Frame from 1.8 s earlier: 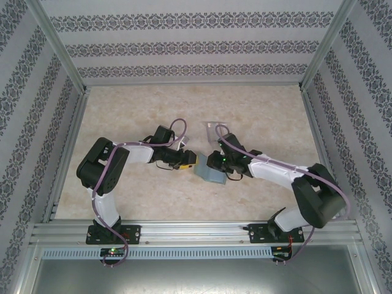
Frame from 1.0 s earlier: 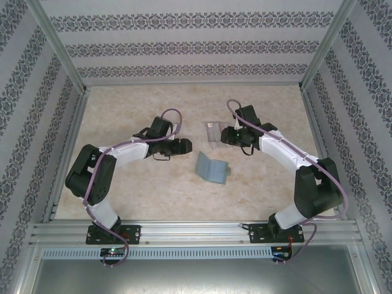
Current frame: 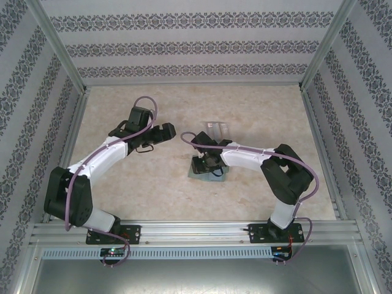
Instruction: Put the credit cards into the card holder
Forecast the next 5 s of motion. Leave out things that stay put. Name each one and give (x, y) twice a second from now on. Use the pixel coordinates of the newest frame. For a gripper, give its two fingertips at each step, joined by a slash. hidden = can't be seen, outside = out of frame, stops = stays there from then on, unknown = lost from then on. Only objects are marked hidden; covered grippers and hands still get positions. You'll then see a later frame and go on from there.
robot's left gripper: (156, 139)/(173, 133) (157, 144)/(173, 138) (162, 145)/(178, 140) (169, 144)/(187, 141) (169, 145)/(187, 142) (171, 144)/(188, 141) (171, 146)/(188, 142) (171, 146)/(188, 143) (173, 148)/(190, 145) stops
robot's right gripper: (197, 169)/(201, 169) (199, 156)/(205, 155) (214, 135)/(225, 136) (212, 132)/(225, 133) (208, 131)/(219, 132) (210, 131)/(214, 131) (206, 129)/(221, 130) (209, 132)/(217, 132) (210, 132)/(216, 132) (208, 130)/(216, 131) (205, 130)/(218, 131)

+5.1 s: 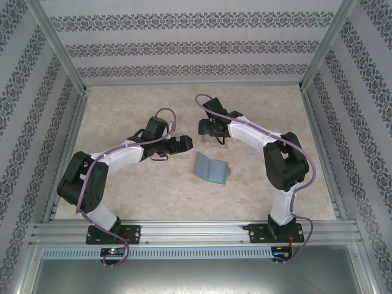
clear plastic card stand: (214, 135) (213, 135) (209, 135) (205, 135) (203, 135) stops
robot's left gripper: (175, 150)/(191, 146) (168, 146)/(184, 140) stops
robot's right gripper: (204, 129)/(218, 131) (198, 129)/(216, 134) (193, 127)/(210, 133) (191, 124)/(206, 130) (196, 127)/(203, 129) (199, 127)/(202, 128) (201, 128)/(201, 128) (203, 129)/(208, 130) (198, 128)/(205, 128) (200, 131)/(203, 131) (203, 130)/(204, 130)

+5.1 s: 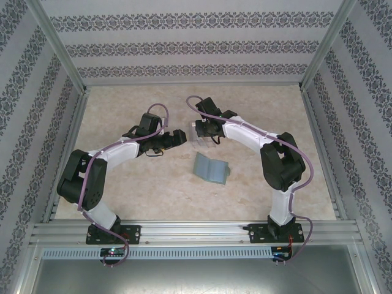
orange credit card: hidden hidden hidden hidden hidden (204, 130) (206, 152) (193, 153) (191, 143) (187, 138) (186, 131)
robot's left gripper: (169, 146)/(185, 140) (169, 146)/(185, 140) (169, 146)/(185, 140) (169, 146)/(185, 140) (170, 147)/(185, 141) (173, 143)/(187, 135) (178, 145)/(191, 138) (182, 147)/(191, 135) (183, 145)/(189, 136) (185, 139)/(186, 138) (184, 130)/(184, 130)
robot's right gripper: (202, 130)/(205, 130) (199, 129)/(204, 129) (202, 131)/(202, 131) (203, 131)/(203, 131) (204, 126)/(204, 126) (210, 124)/(210, 124) (212, 154)/(212, 154) (200, 157)/(200, 157) (194, 147)/(194, 147) (190, 152)/(194, 140) (208, 129)/(221, 130)

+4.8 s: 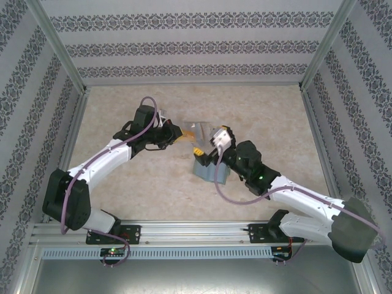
orange credit card: (185, 135) (187, 126) (190, 119) (194, 121) (205, 139) (216, 169) (215, 173) (214, 171) (212, 169) (210, 169) (208, 168)
robot's left gripper: (183, 135)/(183, 134) (185, 121)/(185, 121) (185, 119)/(186, 118) (184, 119)/(185, 117) (175, 132)/(189, 125) (188, 163)/(198, 163) (186, 169)/(194, 170) stops
robot's right gripper: (196, 147)/(214, 130) (202, 123)/(206, 132) (189, 119)/(188, 123) (189, 121)/(189, 121) (202, 137)/(202, 137) (218, 177)/(218, 177) (217, 175)/(217, 175) (216, 171)/(216, 171) (214, 172)/(214, 172) (211, 171)/(211, 171) (209, 170)/(209, 170)

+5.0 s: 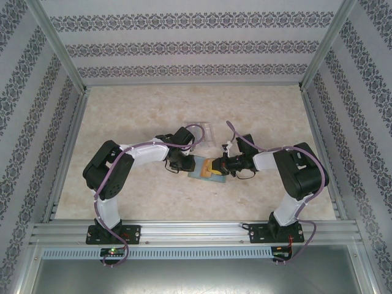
orange credit card: (208, 168) (206, 168) (206, 169) (206, 169) (206, 169) (204, 168) (202, 166) (200, 166) stops

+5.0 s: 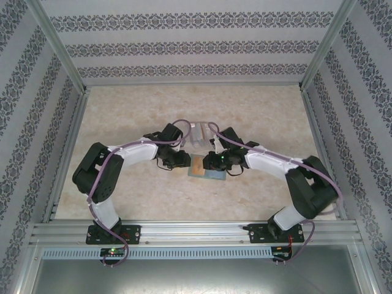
robot's right gripper: (204, 167)/(207, 167) (216, 174)/(224, 175) (216, 174)/(222, 175) (217, 174)/(220, 174) (216, 172)/(219, 172) (210, 168)/(216, 169) (210, 169)/(218, 171) (211, 171)/(219, 173) (211, 170)/(217, 172) (207, 169)/(213, 171) (206, 168)/(210, 170)

